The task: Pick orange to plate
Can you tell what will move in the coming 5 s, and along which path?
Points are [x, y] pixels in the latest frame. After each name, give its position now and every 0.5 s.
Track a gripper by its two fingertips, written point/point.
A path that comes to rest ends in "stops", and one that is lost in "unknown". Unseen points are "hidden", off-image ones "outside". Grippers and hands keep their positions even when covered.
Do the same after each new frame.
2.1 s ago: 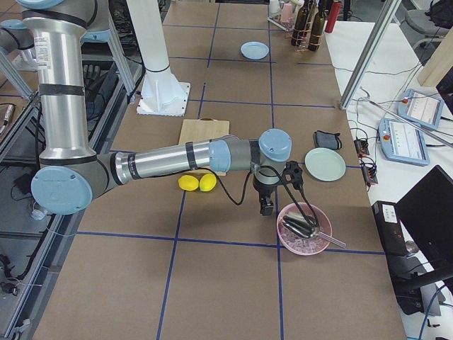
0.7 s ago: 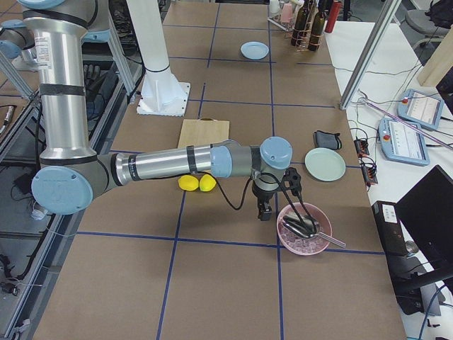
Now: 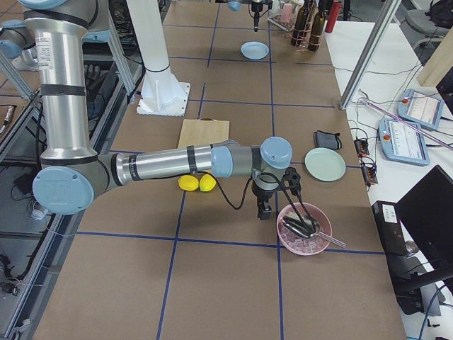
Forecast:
light blue plate: [255, 50] [255, 50] [255, 50] [254, 51] [253, 51] [252, 51] [255, 61] [254, 77] [250, 96] [247, 103] [247, 103]
robot's left gripper: [255, 28]/[254, 33] [255, 34]/[254, 39] [255, 37]/[254, 42] [254, 38]/[253, 43] [252, 42]/[251, 46] [252, 45]/[252, 45] [256, 49]/[256, 49] [251, 74]/[251, 74] [249, 89]/[249, 89] stops
robot's right gripper: [256, 193]/[260, 215] [255, 191]/[260, 214] [255, 190]/[259, 213] [255, 191]/[259, 214] [254, 190]/[259, 213] [254, 190]/[259, 213] [255, 188]/[259, 210] [255, 185]/[260, 208] [255, 180]/[260, 202] [256, 171]/[261, 193] [260, 154]/[261, 172]

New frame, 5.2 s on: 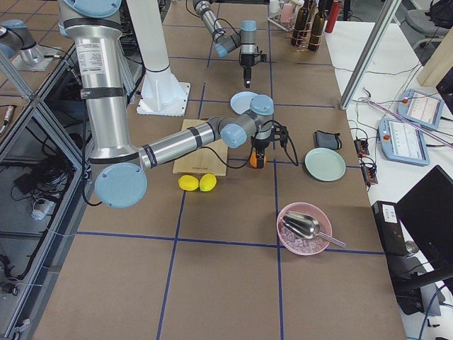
orange: [258, 160] [258, 160] [258, 160] [258, 160] [258, 160] [257, 145] [256, 118] [252, 101] [248, 100] stops
robot's left gripper: [245, 88]/[247, 90] [245, 88]/[246, 90] [245, 88]/[246, 90] [245, 88]/[246, 90] [245, 88]/[246, 90] [245, 87]/[246, 89] [241, 78]/[241, 77] [241, 76]/[241, 76] [241, 76]/[241, 76] [245, 71]/[245, 69] [254, 48]/[254, 47]
robot's right gripper: [259, 150]/[260, 167] [259, 146]/[258, 161] [259, 148]/[258, 163] [259, 149]/[259, 164] [258, 152]/[258, 166] [259, 150]/[258, 161] [259, 114]/[257, 125] [253, 95]/[249, 105] [249, 96]/[246, 106] [249, 96]/[246, 108] [254, 89]/[250, 103]

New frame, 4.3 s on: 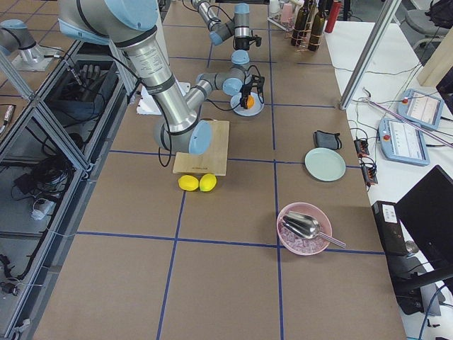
robot's left gripper: [242, 75]/[242, 74] [250, 59]/[250, 58] [260, 33]/[258, 32] [266, 8]/[261, 12] outside outside stops
robot's right gripper: [249, 98]/[246, 108] [251, 90]/[247, 103] [261, 100]/[256, 116] [265, 148]/[265, 167] [258, 184]/[263, 207] [248, 195]/[251, 219] stops

